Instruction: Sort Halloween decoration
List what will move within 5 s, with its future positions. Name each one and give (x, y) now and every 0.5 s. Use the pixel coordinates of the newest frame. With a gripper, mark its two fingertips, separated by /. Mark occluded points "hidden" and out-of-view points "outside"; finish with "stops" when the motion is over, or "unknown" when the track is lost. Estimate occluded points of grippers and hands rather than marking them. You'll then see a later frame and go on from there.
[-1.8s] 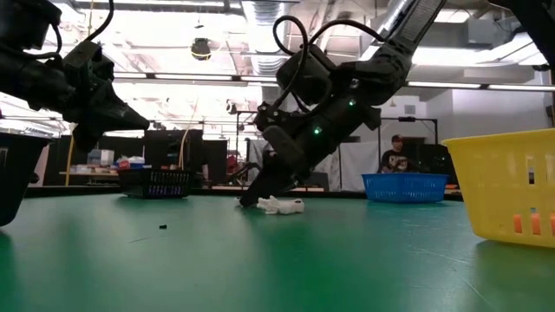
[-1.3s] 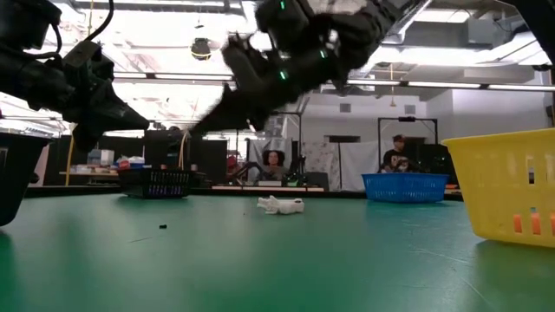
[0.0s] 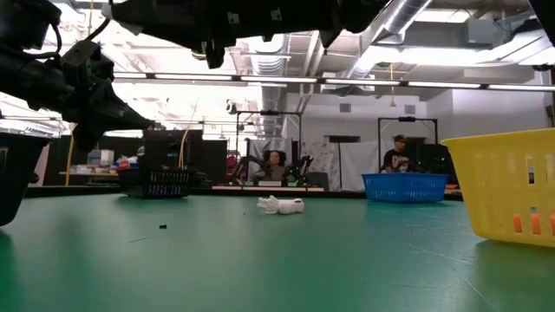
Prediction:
robot's right gripper: (122, 6)/(124, 11) outside outside outside outside (265, 58)/(257, 69) (292, 110)/(287, 118) (274, 124)/(277, 134) (279, 178)/(284, 182) (283, 205)/(288, 205) (289, 214)/(290, 214)

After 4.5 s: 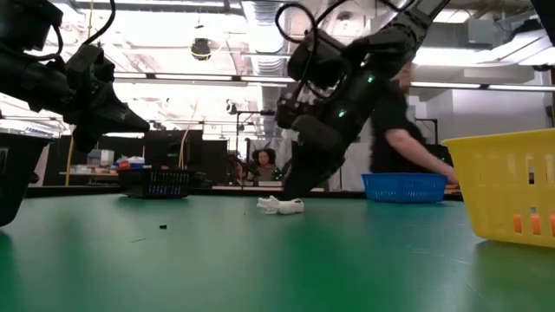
robot's right gripper: (283, 205)/(288, 205) (289, 214)/(290, 214) (236, 129)/(237, 130) (78, 54)/(81, 56) outside outside/(16, 100) (260, 88)/(270, 89) (270, 136)/(288, 145) (255, 181)/(275, 186) (262, 209)/(281, 212) (251, 194)/(253, 194)

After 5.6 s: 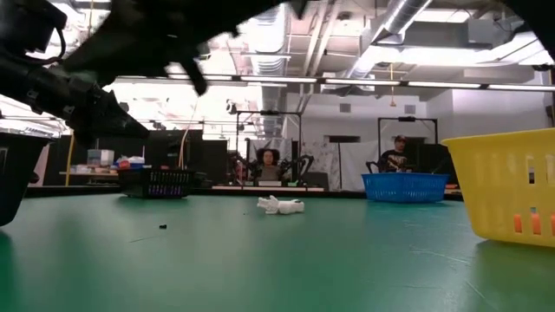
small white Halloween figurine: (288, 205) (288, 205) (288, 205) (288, 205) (288, 205) (288, 205) (288, 205) (284, 204) (282, 203) (276, 199) (276, 199)
robot's right gripper: (79, 64)/(82, 67) outside outside/(43, 86) outside/(270, 8) (363, 48)/(362, 55) (341, 140)/(339, 144) (284, 179)/(284, 181) (275, 211)/(275, 211) (276, 205)/(276, 205) (234, 117)/(234, 118) (280, 161)/(283, 167)

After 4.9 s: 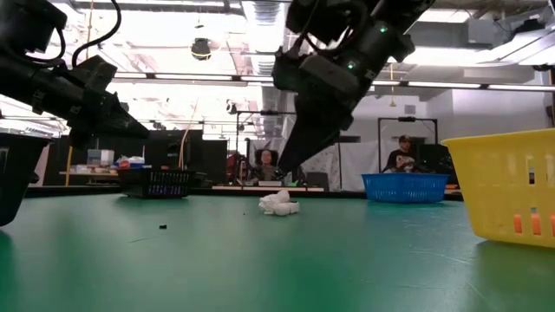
small white Halloween figurine: (276, 199) (276, 199) (276, 199) (273, 202) (272, 202) (204, 128) (44, 77) hidden hidden hidden hidden
robot's right gripper: (280, 164)/(282, 167) (279, 163)/(286, 169) (277, 185)/(284, 187) (275, 204)/(283, 204) (280, 202)/(281, 202) (226, 135)/(227, 136) (70, 73)/(73, 76) outside outside/(40, 73) outside (406, 6)/(400, 17)

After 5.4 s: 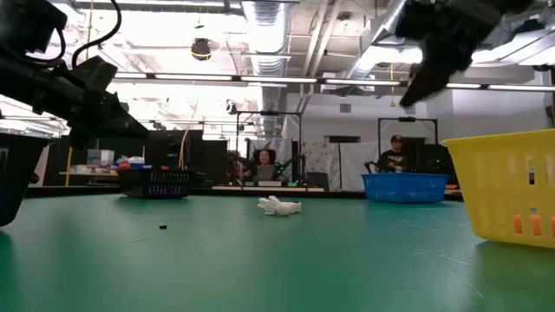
small white Halloween figurine: (290, 207) (290, 207) (290, 207) (289, 207) (288, 207) (232, 137) (127, 53) hidden hidden hidden hidden
robot's right gripper: (406, 93)/(402, 101) (402, 156)/(380, 163) (313, 184)/(295, 182) (305, 219)/(288, 217) (297, 217)/(295, 217) (248, 156)/(248, 157) (139, 24)/(140, 27) outside outside/(2, 28) (179, 101)/(192, 117) (256, 137)/(266, 146)

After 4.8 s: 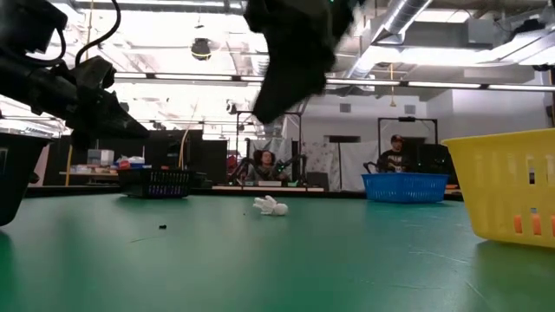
small white Halloween figurine: (271, 206) (271, 206) (273, 206) (227, 150) (167, 68) hidden hidden hidden hidden hidden hidden
robot's left gripper: (148, 134)/(148, 134) (148, 134)/(148, 134) (148, 134)/(148, 134) (148, 134)/(148, 134) (148, 134)/(148, 134) (148, 134)/(148, 134) (148, 133)/(148, 133) (149, 133)/(149, 133) (157, 110)/(157, 110) (163, 47)/(163, 47) (156, 38)/(156, 38)
robot's right gripper: (253, 110)/(261, 119) (252, 179)/(262, 183) (262, 205)/(266, 205) (229, 166)/(230, 166) (145, 23)/(146, 24) outside outside outside outside outside outside

